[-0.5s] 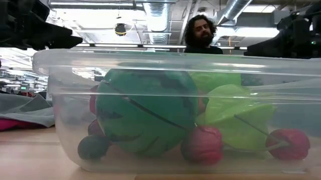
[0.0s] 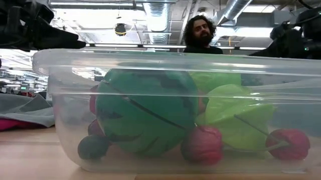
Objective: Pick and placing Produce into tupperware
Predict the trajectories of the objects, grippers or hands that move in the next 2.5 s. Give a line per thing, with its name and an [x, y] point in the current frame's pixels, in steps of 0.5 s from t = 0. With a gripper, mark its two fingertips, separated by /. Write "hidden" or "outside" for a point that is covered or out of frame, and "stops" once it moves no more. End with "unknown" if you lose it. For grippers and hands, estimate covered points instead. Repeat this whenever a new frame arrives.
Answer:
robot's left gripper: [85, 44]/[78, 39] [87, 55]/[80, 49] [87, 60]/[81, 55] stops
robot's right gripper: [244, 59]/[241, 63] [242, 75]/[242, 80] [242, 77]/[242, 82] stops

